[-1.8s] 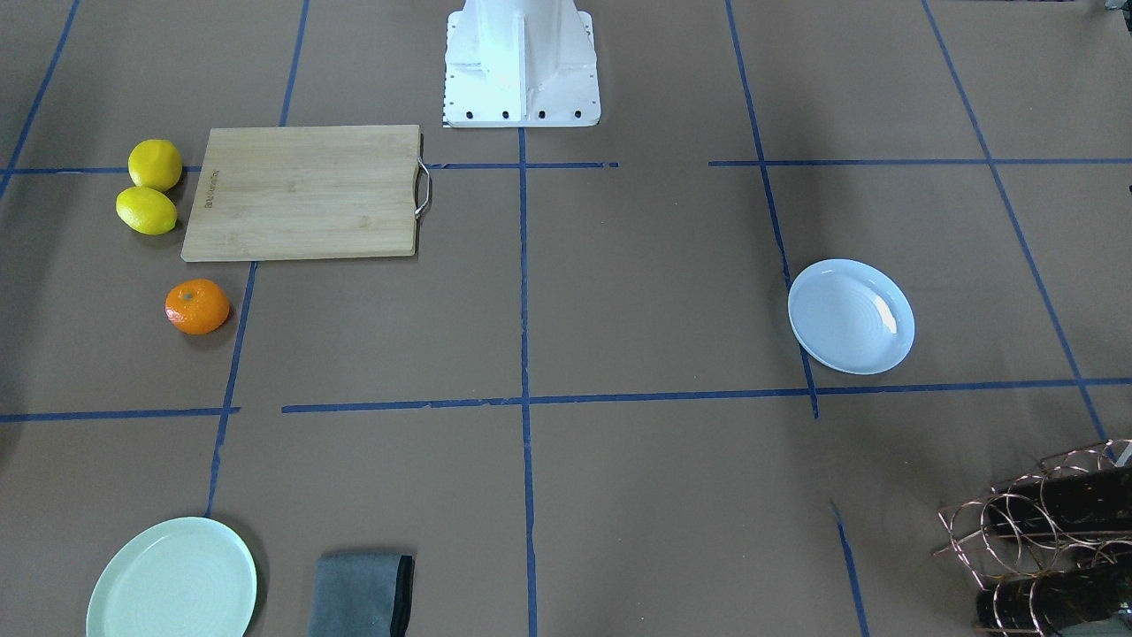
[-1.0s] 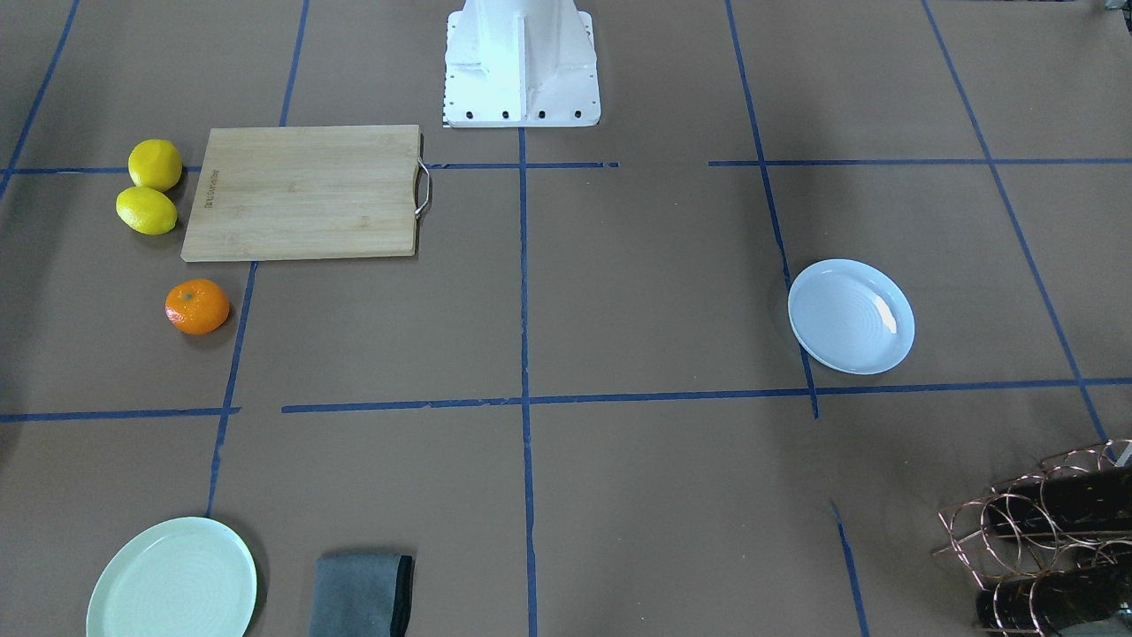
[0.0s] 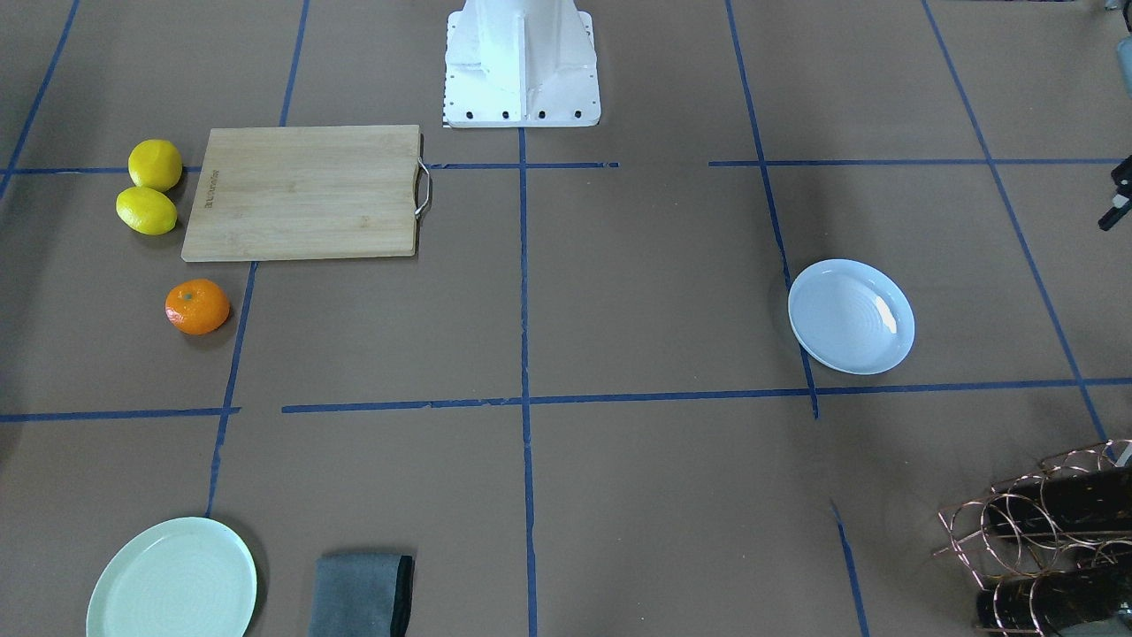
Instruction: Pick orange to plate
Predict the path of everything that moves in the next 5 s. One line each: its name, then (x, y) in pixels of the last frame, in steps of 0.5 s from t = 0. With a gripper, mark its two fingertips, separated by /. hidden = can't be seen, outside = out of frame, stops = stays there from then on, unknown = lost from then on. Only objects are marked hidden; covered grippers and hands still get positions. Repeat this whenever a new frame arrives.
pale blue plate: (851, 317) (851, 317) (851, 317) (851, 317) (851, 317) (844, 314) (832, 309) (820, 304) (733, 308) (629, 314) (527, 320)
robot's left gripper: outside/(1109, 232) (1038, 295)/(983, 275) (965, 313)/(926, 307) (933, 316)/(898, 312) (921, 319)/(892, 315) (917, 319)/(891, 317) (910, 319)/(887, 317) (886, 314)/(884, 314) (821, 322)/(820, 321) (634, 325)/(632, 324) (589, 326)/(588, 326)

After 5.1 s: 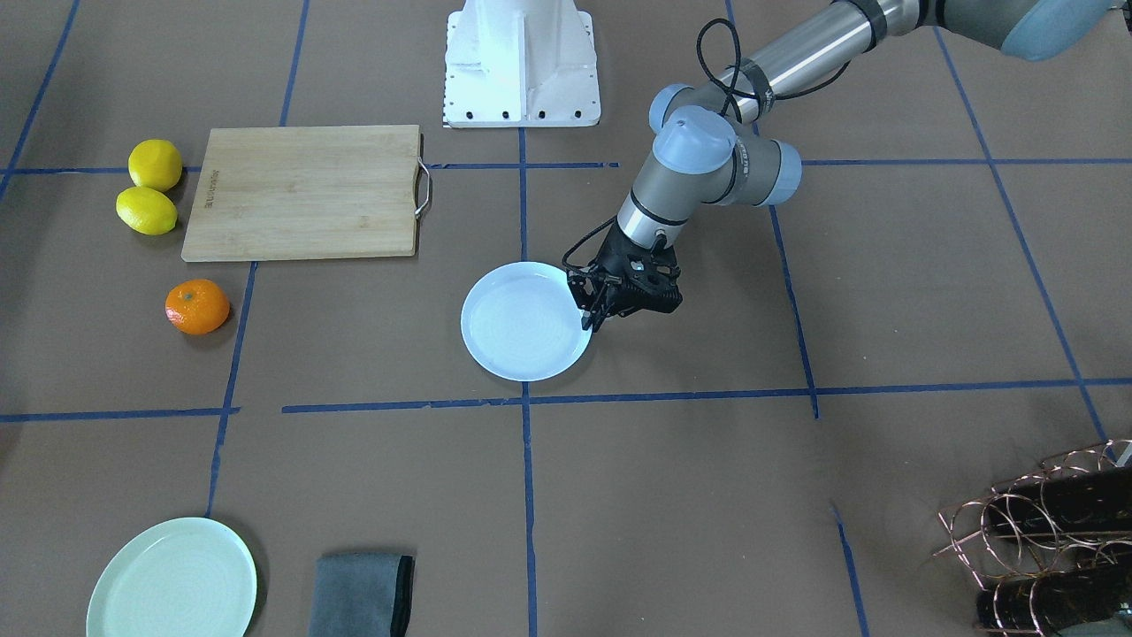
robot's left gripper: (590, 327)/(586, 326) (604, 325)/(569, 317) (716, 315)/(650, 297) (969, 308)/(891, 289) outside/(1130, 272) outside stops
robot's right gripper: outside outside outside outside (49, 317)/outside (161, 329)/(80, 355) (231, 323)/(159, 340) (221, 311)/(152, 328) (227, 310)/(160, 326) (232, 309)/(168, 324) (251, 310)/(197, 325)

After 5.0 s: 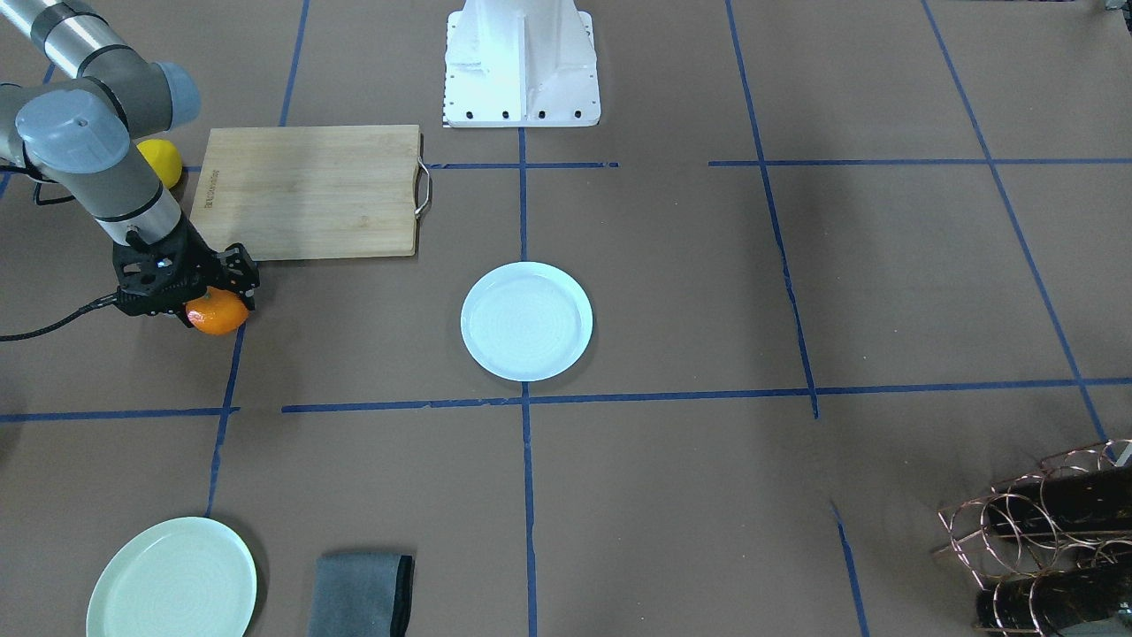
orange: (216, 308) (340, 310) (465, 313) (508, 317) (527, 322) stops
robot's right gripper: (249, 310)/(194, 325) (376, 304)/(324, 324) (499, 312)/(447, 324) (551, 328)/(501, 335) (557, 324)/(500, 329) (539, 321)/(472, 328) (327, 379)/(241, 402) outside outside outside outside

